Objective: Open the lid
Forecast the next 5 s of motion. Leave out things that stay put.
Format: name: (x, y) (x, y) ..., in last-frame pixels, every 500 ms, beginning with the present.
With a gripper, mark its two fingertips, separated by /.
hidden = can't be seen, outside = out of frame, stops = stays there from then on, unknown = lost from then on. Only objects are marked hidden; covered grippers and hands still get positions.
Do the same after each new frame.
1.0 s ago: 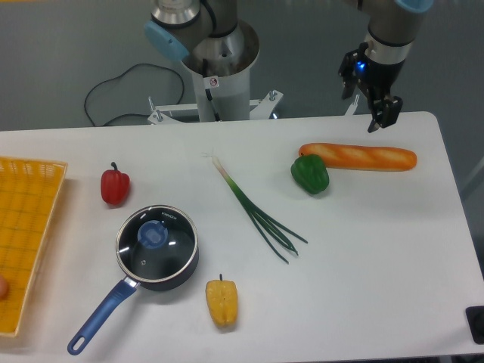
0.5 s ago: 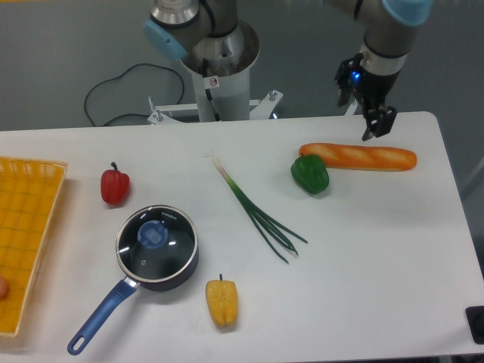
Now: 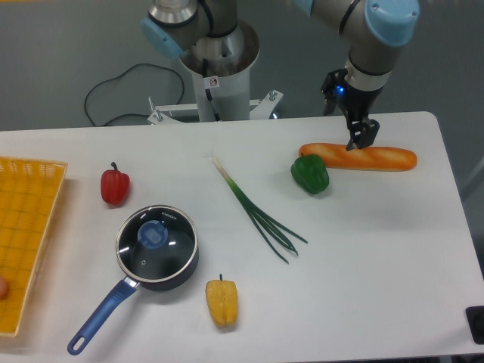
gripper: (351, 147)/(329, 114) (341, 147)/(321, 115) (322, 159)/(299, 126) (291, 175)/(263, 144) (262, 194)/(237, 162) (234, 218)/(206, 188) (216, 229)/(183, 205) (194, 238)/(161, 215) (188, 239)/(153, 217) (175, 246)/(141, 222) (170, 253)/(136, 229)

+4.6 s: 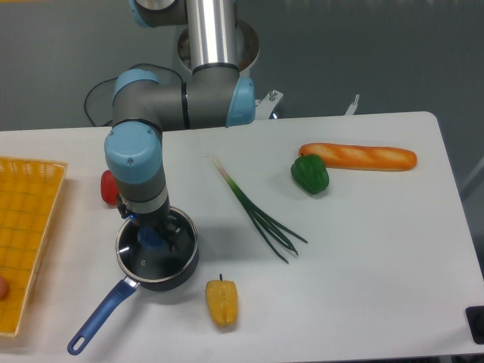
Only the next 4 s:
glass lid with blue knob: (157, 244) (157, 244) (157, 244) (157, 244) (157, 244) (157, 244) (157, 244) (162, 240) (176, 233)
gripper: (174, 247)/(140, 223) (170, 253)/(136, 229) (170, 251)/(136, 228) (170, 250)/(137, 226) (170, 249)/(138, 225) (169, 248)/(138, 226) (162, 246)/(145, 233) (165, 241)/(150, 230) (177, 233)/(163, 220)

